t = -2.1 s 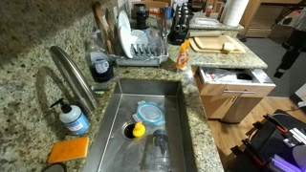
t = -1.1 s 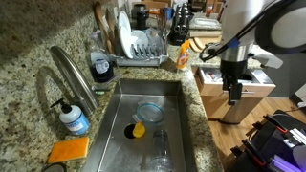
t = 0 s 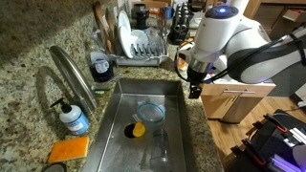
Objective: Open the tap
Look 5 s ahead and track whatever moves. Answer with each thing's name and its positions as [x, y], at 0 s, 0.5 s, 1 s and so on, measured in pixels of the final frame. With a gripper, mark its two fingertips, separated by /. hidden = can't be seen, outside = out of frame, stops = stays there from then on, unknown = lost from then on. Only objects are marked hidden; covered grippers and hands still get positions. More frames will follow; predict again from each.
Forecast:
gripper: [187, 82]/[190, 97] [151, 85]/[154, 102] [134, 79]/[135, 94] [133, 81]/[132, 95] [114, 84]/[113, 98] [110, 86]/[109, 100] [109, 88]/[108, 101] [108, 88]/[106, 101] [106, 88]/[105, 98] [106, 90]/[106, 92] [107, 89]/[106, 90]

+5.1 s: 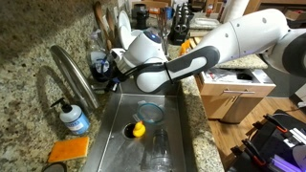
gripper: [107, 89]/[106, 90] [106, 88]/[106, 90] [106, 88]/[106, 89] [107, 88]/[106, 90] [107, 89]/[107, 91] [110, 81]/[107, 89] [114, 75]/[111, 90] [115, 72]/[113, 88] [105, 72]/[99, 88] [104, 70]/[96, 85] [107, 74]/[98, 87]

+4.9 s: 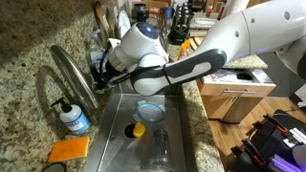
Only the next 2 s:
gripper: [107, 74]/[98, 87] [109, 76]/[101, 89] [113, 78]/[106, 90] [108, 81]/[106, 87] [110, 81]/[108, 89]

